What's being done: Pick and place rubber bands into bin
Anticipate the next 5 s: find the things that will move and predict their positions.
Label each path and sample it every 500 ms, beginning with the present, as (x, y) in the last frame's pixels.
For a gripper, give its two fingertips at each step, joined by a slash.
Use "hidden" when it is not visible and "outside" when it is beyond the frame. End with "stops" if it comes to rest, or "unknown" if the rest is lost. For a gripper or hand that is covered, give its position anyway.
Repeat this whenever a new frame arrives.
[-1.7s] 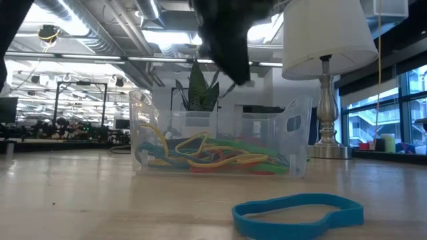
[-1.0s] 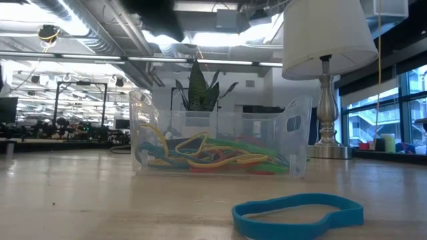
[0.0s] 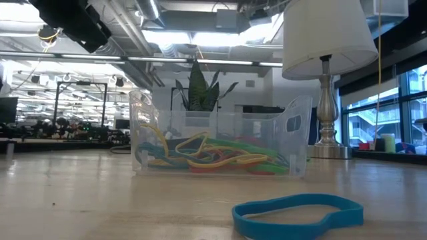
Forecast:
wide black rubber band: hidden hidden hidden (244, 89) (250, 127) (257, 146) stops
robot's left gripper: (105, 42)/(105, 42) (104, 42)/(104, 42) (108, 44)/(108, 44) (114, 43)/(114, 43) (105, 43)/(105, 43) (102, 47)/(102, 47) (107, 48)/(106, 48) (124, 61)/(121, 58) (133, 104)/(138, 104) (122, 133)/(128, 134) (115, 151)/(121, 153)
robot's right gripper: outside outside (377, 23)/(377, 23) (241, 86)/(242, 86) (238, 114)/(246, 116) (236, 76)/(248, 81) (289, 28)/(289, 28) (352, 66)/(352, 66) (366, 110)/(366, 110) (354, 118)/(354, 118) (351, 116)/(351, 116)

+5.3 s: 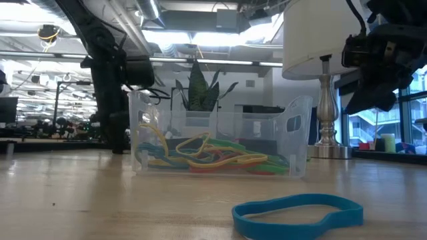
black rubber band: (126, 149) (135, 103) (170, 89) (197, 85) (194, 117) (191, 149) stops
robot's left gripper: (118, 154)/(119, 154) (129, 108)/(129, 108) (154, 60)/(154, 60) (192, 92)/(192, 92) (185, 127)/(187, 126) (185, 113)/(189, 108) (199, 37)/(200, 32) (175, 62)/(175, 62) (145, 85)/(145, 85) (140, 91)/(140, 91) (139, 92)/(139, 92)
robot's right gripper: (347, 112)/(347, 112) (347, 112)/(347, 113) (347, 112)/(347, 113) (347, 113)/(347, 113) (350, 115)/(350, 116) (350, 115)/(350, 116) (347, 112)/(347, 113) (330, 103)/(330, 104) (263, 91)/(264, 92) (202, 119)/(208, 121) (209, 158)/(222, 160)

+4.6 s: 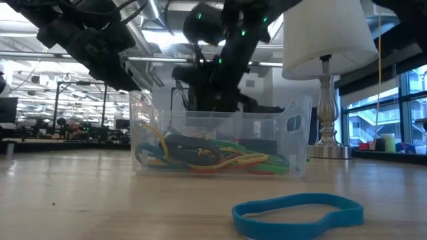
red rubber band: (240, 141) (240, 141) (240, 141) (240, 141) (240, 141) (240, 141) (237, 130) (234, 100) (231, 69) (233, 117) (242, 117)
robot's left gripper: (140, 91)/(140, 91) (139, 92)/(139, 92) (138, 90)/(138, 90) (138, 90)/(138, 90) (137, 90)/(137, 90) (137, 90)/(137, 90) (137, 91)/(137, 91) (140, 83)/(140, 83) (133, 72)/(133, 72) (111, 46)/(111, 46) (108, 42)/(108, 42)
robot's right gripper: (197, 127)/(206, 129) (212, 161)/(224, 162) (224, 153)/(224, 153) (221, 136)/(222, 137) (223, 156)/(231, 157) (234, 164)/(237, 164) (231, 136)/(231, 136) (235, 80)/(235, 80) (224, 53)/(224, 53) (215, 106)/(215, 107) (227, 100)/(235, 105)

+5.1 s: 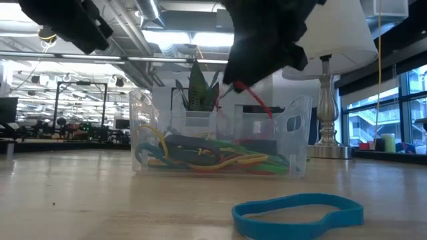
red rubber band: (244, 114) (231, 110) (239, 123) (244, 126) (238, 123) (243, 128) (237, 138) (232, 147) stops
robot's left gripper: (107, 47)/(107, 47) (127, 68)/(127, 68) (122, 68)/(122, 68) (96, 57)/(96, 57) (89, 53)/(89, 53) (90, 54)/(89, 53) (95, 55)/(95, 55) stops
robot's right gripper: (226, 89)/(235, 95) (220, 80)/(230, 87) (233, 128)/(244, 131) (233, 101)/(242, 106) (223, 99)/(245, 111) (227, 102)/(250, 114) (220, 92)/(238, 104) (283, 21)/(288, 30) outside outside outside

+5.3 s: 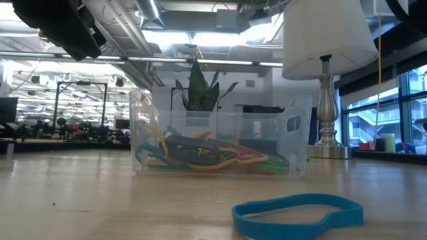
green rubber band: hidden hidden (407, 28) (272, 28) (180, 56) (179, 104) (177, 141) stops
robot's left gripper: (97, 56)/(97, 56) (98, 56)/(98, 56) (99, 59)/(99, 59) (95, 55)/(95, 55) (80, 57)/(80, 57) (67, 53)/(67, 53) (67, 53)/(67, 53) (67, 53)/(67, 53) (82, 43)/(82, 43) (108, 50)/(107, 50) (130, 43)/(130, 43)
robot's right gripper: outside outside outside (290, 14)/(290, 14) (151, 83)/(151, 83) (163, 116)/(170, 118) (173, 95)/(192, 100) (226, 50)/(228, 50) (274, 43)/(274, 43) (347, 86)/(347, 86) (399, 112)/(399, 112)

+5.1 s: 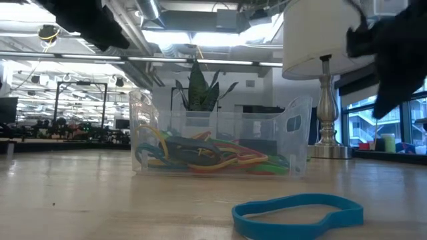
green rubber band: (299, 159) (299, 159) (299, 159) (301, 154) (313, 128) (293, 77) (227, 74) (207, 125) (199, 139) stops
robot's left gripper: (128, 45)/(128, 45) (131, 57)/(131, 57) (136, 71)/(136, 71) (136, 71)/(136, 71) (136, 70)/(136, 70) (136, 71)/(136, 71) (126, 64)/(126, 64) (104, 47)/(104, 47) (91, 40)/(91, 40) (84, 43)/(84, 43) (104, 33)/(104, 33)
robot's right gripper: (381, 118)/(381, 118) (324, 116)/(326, 117) (293, 143)/(302, 144) (303, 168)/(307, 168) (309, 139)/(309, 140) (291, 60)/(291, 60) (208, 49)/(208, 49) (191, 107)/(197, 110) (190, 91)/(208, 101) (279, 59)/(280, 60) outside

